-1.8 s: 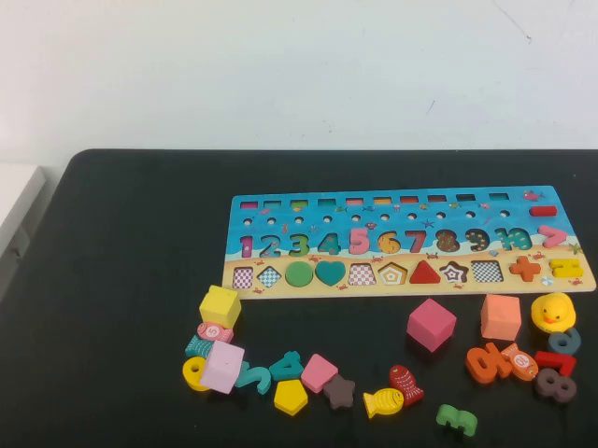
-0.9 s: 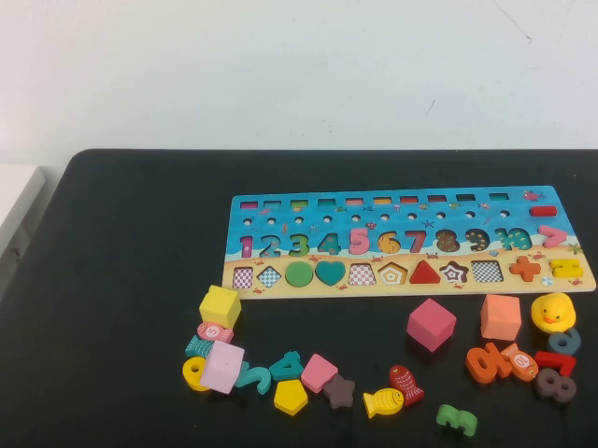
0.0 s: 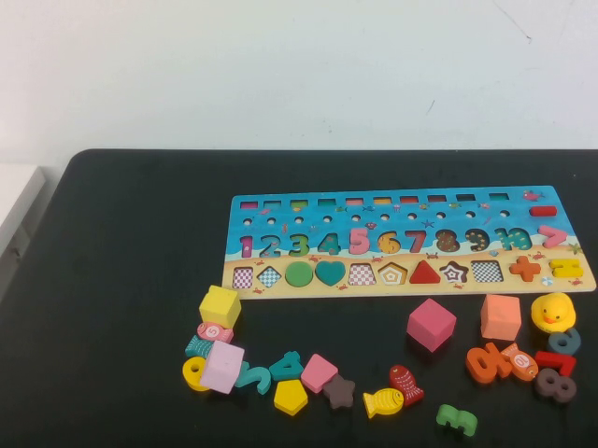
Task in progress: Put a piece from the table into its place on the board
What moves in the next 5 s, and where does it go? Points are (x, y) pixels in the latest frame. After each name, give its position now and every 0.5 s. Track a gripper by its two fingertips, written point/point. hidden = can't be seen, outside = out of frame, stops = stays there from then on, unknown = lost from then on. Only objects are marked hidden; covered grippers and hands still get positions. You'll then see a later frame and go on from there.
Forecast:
robot's left gripper: outside outside (113, 395)/(113, 396) (250, 406)/(250, 406) (292, 389)/(330, 415) (297, 391)/(328, 410) (299, 392)/(325, 408) (339, 296)/(360, 320) (383, 262)/(401, 284) (392, 260)/(408, 281) (405, 255)/(421, 276)

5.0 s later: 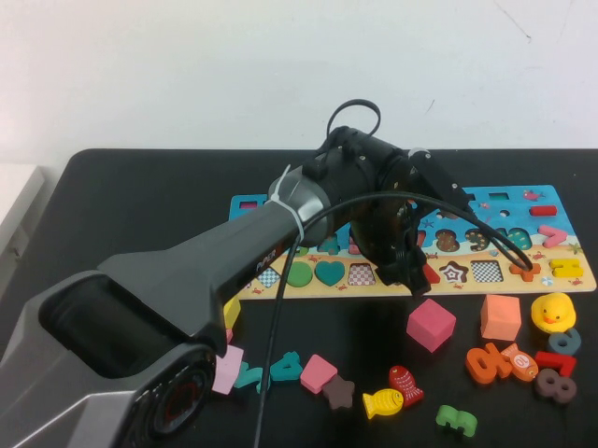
robot's left gripper: (405, 255)/(421, 276) (406, 259)/(423, 280) (403, 259)/(421, 281) (399, 245)/(419, 269) (415, 242)/(415, 243) (414, 262)/(414, 262) (459, 126)/(460, 126) (420, 100)/(420, 100) (194, 180)/(194, 180) (25, 337)/(25, 338) outside

